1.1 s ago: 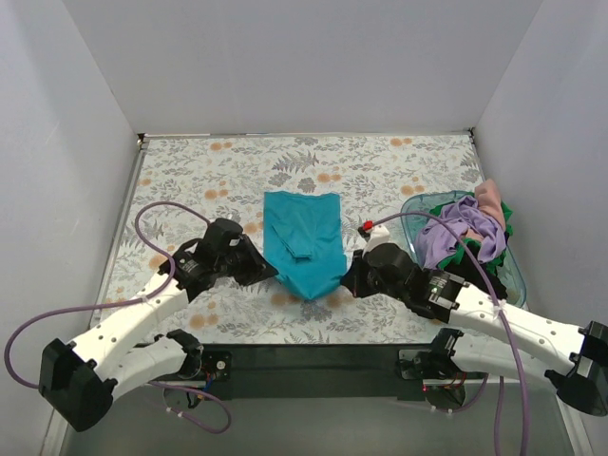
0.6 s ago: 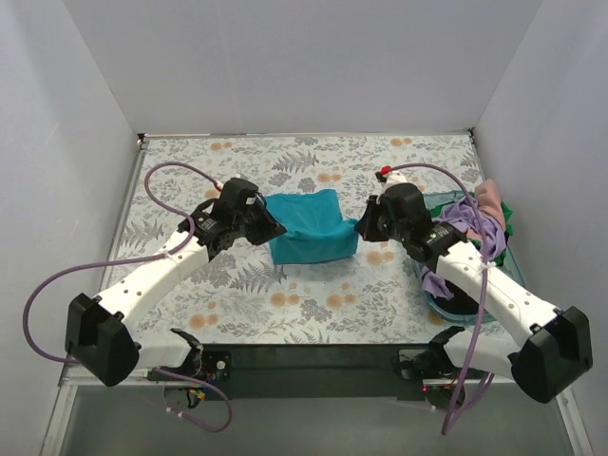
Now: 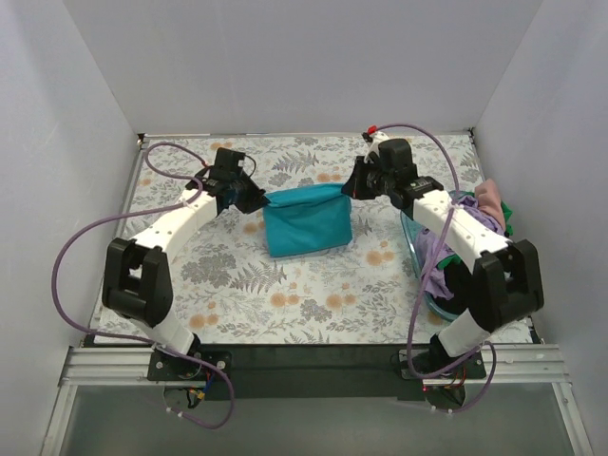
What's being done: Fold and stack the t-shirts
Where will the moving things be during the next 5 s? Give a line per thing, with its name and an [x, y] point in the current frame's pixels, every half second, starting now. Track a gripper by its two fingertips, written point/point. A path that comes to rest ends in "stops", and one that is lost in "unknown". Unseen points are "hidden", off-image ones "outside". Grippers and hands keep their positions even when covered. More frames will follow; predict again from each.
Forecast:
teal t-shirt: [307, 220] [304, 217] [304, 217] [297, 220] [290, 224] [286, 234] [280, 230] [259, 222] [228, 212] [200, 198] [175, 195]
robot's left gripper: [266, 202]/[268, 201] [250, 203]/[270, 181] [251, 205]/[273, 184] [255, 221]/[277, 201] [246, 241]/[268, 222] [236, 252]/[255, 236] [251, 237]/[253, 236] [222, 226]/[224, 226] [193, 212]/[195, 211] [162, 205]/[163, 204] [133, 203]/[140, 196]
robot's right gripper: [343, 189]/[343, 189] [322, 177]/[343, 179] [314, 186]/[336, 184] [313, 208]/[334, 206] [296, 228]/[317, 223] [314, 242]/[339, 234] [335, 279]/[359, 272] [338, 268]/[363, 261] [343, 269]/[369, 264] [347, 264]/[374, 261] [350, 257]/[377, 256]

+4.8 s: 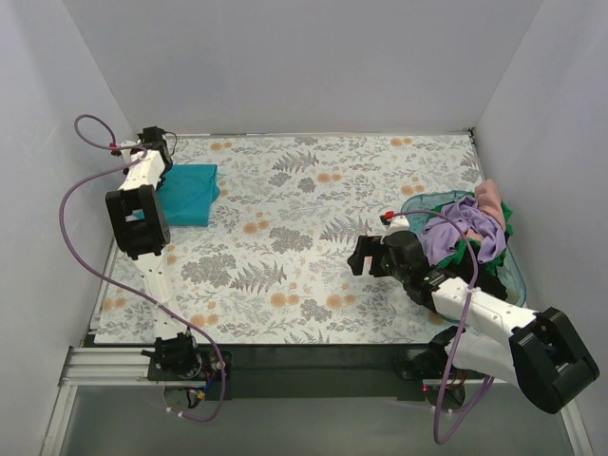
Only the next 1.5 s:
robot's left gripper: [141, 199]/[143, 198] [130, 194]/[149, 175] [232, 203]/[261, 183] [218, 262]/[246, 241]
robot's right gripper: [349, 259]/[376, 257] [349, 254]/[376, 252] [359, 252]/[386, 249] [362, 255]/[390, 255]

